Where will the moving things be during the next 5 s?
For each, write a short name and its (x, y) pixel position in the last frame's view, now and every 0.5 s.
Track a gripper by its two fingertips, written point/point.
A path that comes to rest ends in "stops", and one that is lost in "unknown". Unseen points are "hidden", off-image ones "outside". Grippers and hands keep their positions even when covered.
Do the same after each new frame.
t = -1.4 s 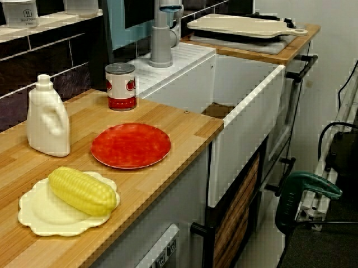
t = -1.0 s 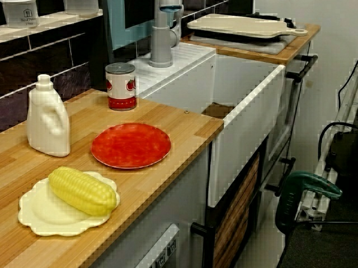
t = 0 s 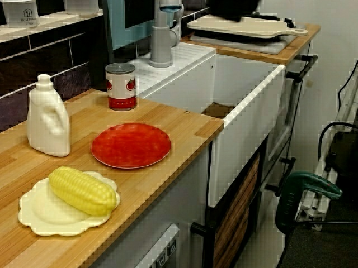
black robot gripper: (226, 19)/(246, 12) (176, 55)/(203, 45) (126, 90)/(159, 77) (76, 126)/(116, 110) (65, 133)/(107, 116) (65, 136)/(107, 119) (65, 152)/(106, 134) (66, 167)/(105, 149) (67, 182)/(103, 164) (59, 192)/(98, 174) (55, 198)/(92, 181)

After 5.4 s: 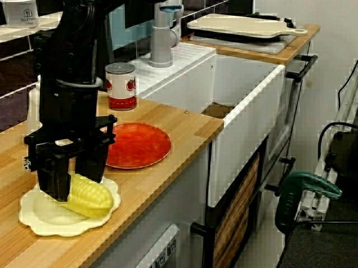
yellow corn cob: (80, 194) (99, 159) (119, 128) (143, 102) (141, 100) (131, 124) (127, 130) (125, 132) stops
black robot gripper: (57, 197)/(88, 181) (77, 160)/(106, 147) (99, 128)/(127, 116) (125, 101)/(151, 92) (126, 100)/(150, 92) (117, 123)/(140, 114) (108, 126)/(133, 117) (98, 124)/(127, 115) (89, 118)/(120, 109) (78, 108)/(110, 98) (65, 103)/(100, 95)

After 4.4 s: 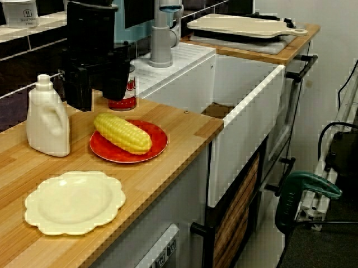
white plastic jug: (48, 118) (48, 118) (48, 118) (48, 118) (48, 118) (47, 118) (46, 120) (49, 117) (60, 103) (79, 75) (108, 69)
black robot gripper: (80, 109)/(112, 99) (68, 104)/(102, 96) (56, 98)/(91, 93) (43, 93)/(80, 89) (35, 100)/(70, 97) (32, 106)/(64, 102) (33, 109)/(59, 103) (35, 107)/(59, 101) (46, 93)/(71, 88) (67, 64)/(93, 59) (98, 57)/(124, 53)

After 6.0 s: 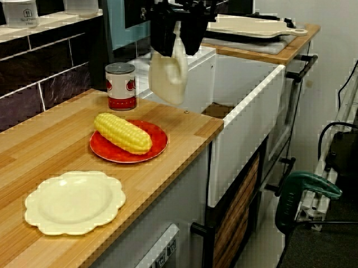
white plastic jug: (168, 67) (170, 77) (172, 86) (174, 96) (173, 98) stops
black robot gripper: (164, 54)/(189, 53) (166, 64)/(191, 63) (167, 74)/(192, 74) (169, 83)/(194, 84) (161, 77)/(188, 77) (150, 66)/(181, 65) (141, 60)/(173, 59) (136, 62)/(165, 60) (130, 64)/(157, 62) (124, 65)/(148, 63) (115, 65)/(140, 61)

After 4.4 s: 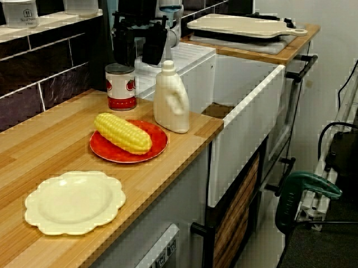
black robot gripper: (125, 65)/(150, 63) (117, 65)/(142, 61) (108, 65)/(134, 59) (110, 59)/(135, 50) (118, 49)/(143, 36) (124, 44)/(149, 27) (123, 56)/(146, 37) (112, 66)/(136, 50) (102, 75)/(126, 62) (94, 84)/(115, 74) (88, 93)/(103, 87)

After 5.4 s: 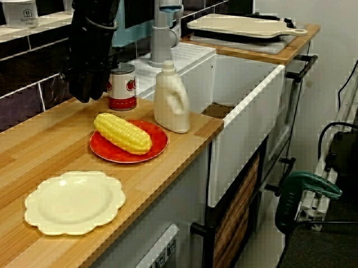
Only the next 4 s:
black robot gripper: (83, 100)/(94, 98) (101, 94)/(110, 92) (118, 88)/(126, 86) (131, 82)/(137, 80) (124, 74)/(131, 72) (117, 69)/(125, 68) (114, 77)/(122, 76) (110, 86)/(118, 84) (107, 94)/(115, 93)

